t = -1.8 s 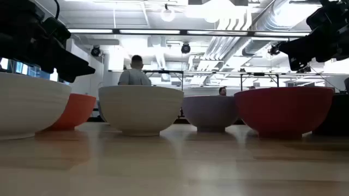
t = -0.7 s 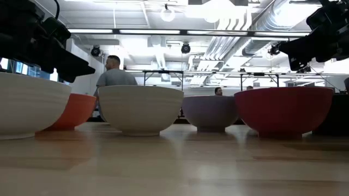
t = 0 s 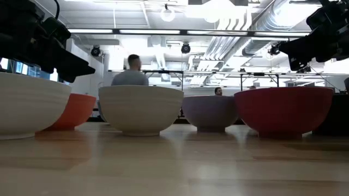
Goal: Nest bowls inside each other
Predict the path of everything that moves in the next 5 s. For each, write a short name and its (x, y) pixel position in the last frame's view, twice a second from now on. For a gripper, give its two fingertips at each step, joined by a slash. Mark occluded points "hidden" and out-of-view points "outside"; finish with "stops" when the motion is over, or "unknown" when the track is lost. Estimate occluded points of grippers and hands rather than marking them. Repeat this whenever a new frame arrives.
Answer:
robot's left gripper: (94, 72)/(88, 66) (95, 70)/(90, 64) (98, 64)/(92, 58) (98, 65)/(92, 58) (97, 66)/(92, 58) (97, 66)/(92, 58) (97, 66)/(92, 58) (97, 66)/(92, 58) (97, 66)/(92, 58) (98, 62)/(93, 54) (98, 62)/(92, 54)

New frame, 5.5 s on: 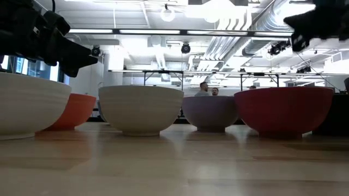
robot's right gripper: (285, 17)/(285, 18) (284, 27)/(284, 27) (286, 26)/(286, 26) (276, 56)/(277, 57) (273, 84)/(276, 84) (268, 94)/(270, 94) (262, 94)/(263, 94) (248, 93)/(248, 94) (236, 90)/(237, 92) (229, 87)/(230, 89) (231, 104)/(232, 105)

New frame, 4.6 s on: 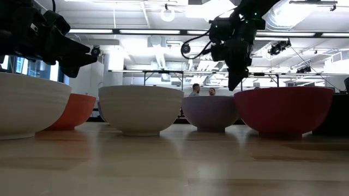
purple bowl: (211, 113) (210, 108) (206, 113) (206, 113) (206, 113) (206, 113) (206, 113) (208, 113) (214, 112) (198, 92) (182, 72)
red bowl: (284, 112) (284, 112) (284, 112) (284, 112) (284, 112) (284, 112) (284, 112) (284, 112) (299, 111) stops
robot's right gripper: (230, 89)/(230, 91) (231, 104)/(231, 105) (220, 92)/(221, 95) (224, 101)/(225, 104) (219, 101)/(220, 103) (219, 101)/(221, 103) (220, 101)/(222, 104) (221, 103)/(221, 103) (218, 102)/(218, 102) (205, 74)/(205, 74) (199, 65)/(199, 65)

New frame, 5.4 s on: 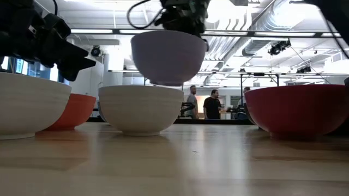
purple bowl: (169, 57) (154, 75) (146, 84) (148, 91) (160, 93) (162, 95) stops
cream bowl: (141, 109) (144, 109) (142, 109) (147, 109) (159, 109) (162, 109) stops
robot's left gripper: (95, 65)/(88, 56) (93, 70)/(87, 63) (93, 71)/(87, 64) (93, 71)/(86, 64) (93, 71)/(86, 64) (93, 71)/(86, 63) (97, 74)/(94, 69) (95, 61)/(98, 58) (110, 55)/(117, 50) (113, 78)/(120, 77) (104, 97)/(109, 98)
robot's right gripper: (181, 59)/(181, 59) (169, 73)/(169, 73) (157, 76)/(157, 76) (164, 90)/(164, 90) (176, 94)/(176, 94) (173, 90)/(175, 92) (170, 51)/(170, 56) outside outside outside outside

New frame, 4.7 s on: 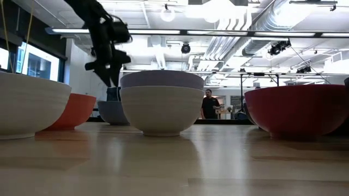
blue-grey bowl: (119, 112) (119, 112) (119, 112) (120, 112) (119, 109) (131, 90) (152, 63) (157, 51) (160, 39) (160, 56) (160, 72)
robot's left gripper: (109, 88)/(115, 88) (104, 100)/(109, 100) (105, 104)/(110, 104) (106, 104)/(108, 104) (108, 104)/(108, 104) (124, 84)/(124, 84) (147, 64)/(147, 64) (158, 54)/(158, 54) (160, 51)/(160, 51) (168, 64)/(168, 64) (165, 71)/(165, 71)

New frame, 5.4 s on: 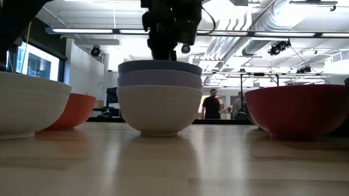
robot's left gripper: (164, 77)/(164, 77) (164, 81)/(164, 80) (171, 67)/(168, 59) (132, 47)/(129, 40) (92, 75)/(89, 71) (87, 90)/(85, 88) (78, 98)/(74, 97) (79, 98)/(77, 97) (81, 98)/(79, 97) (80, 101)/(78, 100) (80, 100)/(80, 100)

